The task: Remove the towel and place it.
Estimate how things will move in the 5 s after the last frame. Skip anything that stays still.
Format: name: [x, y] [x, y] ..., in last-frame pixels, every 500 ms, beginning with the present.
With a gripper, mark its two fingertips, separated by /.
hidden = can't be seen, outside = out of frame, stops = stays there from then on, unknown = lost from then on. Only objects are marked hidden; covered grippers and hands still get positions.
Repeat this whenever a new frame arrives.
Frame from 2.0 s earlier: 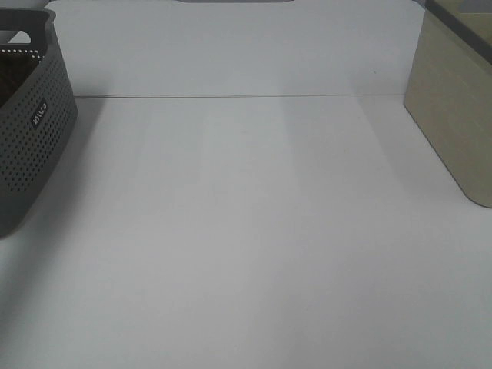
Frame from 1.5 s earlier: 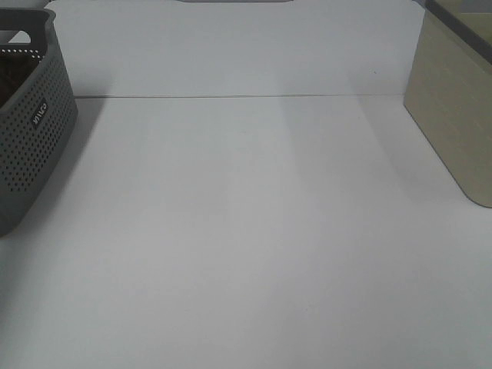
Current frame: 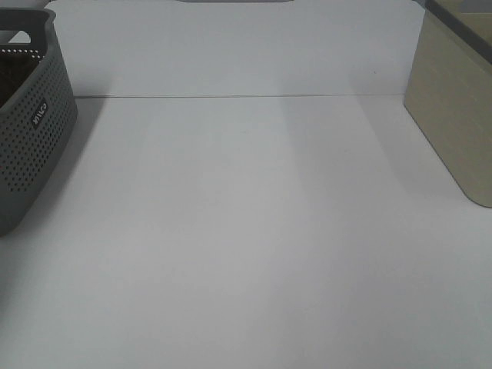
brown towel: [12, 75] [12, 75] [13, 65] [15, 49] [48, 60] [110, 74] [121, 74] [120, 74] [122, 78] [125, 81] [141, 64]
right gripper: outside outside outside outside outside [371, 106]/[410, 50] [236, 101]/[272, 47] [142, 134]/[175, 74] [140, 131]/[159, 96] [155, 112]/[161, 103] [183, 89]/[186, 81]

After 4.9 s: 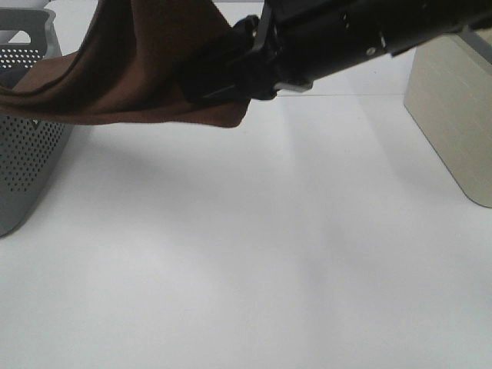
brown towel: [135, 68] [182, 52] [232, 66] [274, 78] [206, 69] [221, 62] [236, 56] [234, 52] [239, 52] [238, 53] [229, 61]

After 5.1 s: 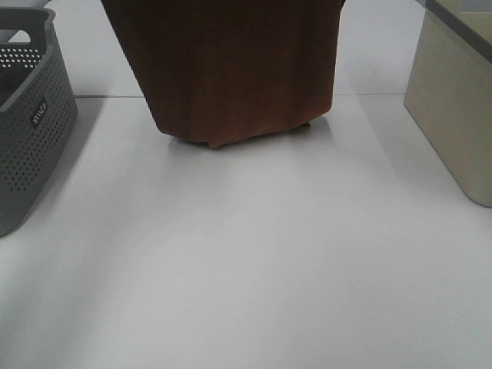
brown towel: [229, 63] [212, 70] [227, 85] [244, 134] [240, 126] [237, 98] [240, 76] [263, 55] [246, 48] [252, 55] [234, 58]
left gripper: outside outside [22, 38]/[26, 31] [31, 129]/[35, 121] [30, 121]/[35, 113] outside outside outside outside outside outside
right gripper: outside outside [412, 8]/[409, 2] [428, 71]/[423, 63] [428, 60]/[422, 51] outside outside outside outside outside outside

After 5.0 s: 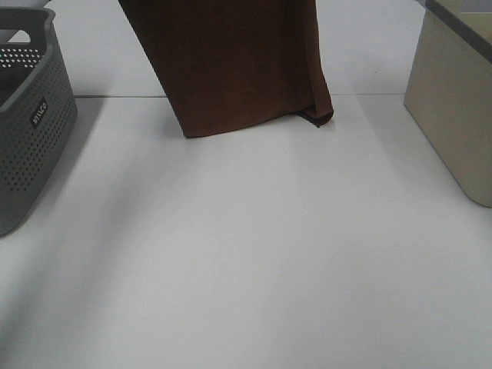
brown towel: [234, 58] [216, 64] [206, 72] [236, 84] [259, 123] [262, 187] [265, 243] [269, 264] [272, 269] stops
left gripper: outside outside outside [65, 17]/[69, 11] [89, 91]/[94, 84] [82, 214]/[88, 205] [78, 338]/[85, 328] outside outside outside outside
right gripper: outside outside outside [426, 25]/[421, 17] [468, 76]/[463, 67] [471, 167]/[466, 158] [469, 281]/[464, 271] [456, 344]/[450, 335] outside outside outside

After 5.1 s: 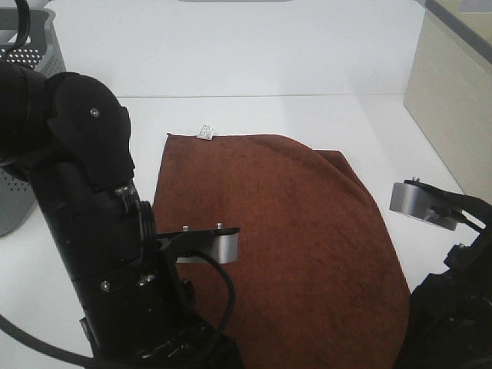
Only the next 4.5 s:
left gripper: outside [176, 286]/[244, 311] [139, 195]/[200, 200] [87, 138]/[147, 132] [114, 136]/[167, 130] [133, 155]/[180, 149] [142, 159]/[186, 153] [152, 158]/[195, 153] [163, 158]/[204, 154] [174, 158]/[213, 155]
right gripper: outside [380, 220]/[436, 215] [377, 127]/[429, 134] [353, 86]/[412, 97] [337, 125]/[390, 136] [331, 134]/[378, 147] [326, 141]/[369, 153] [321, 146]/[359, 155] [317, 151]/[349, 154] [313, 155]/[339, 154]

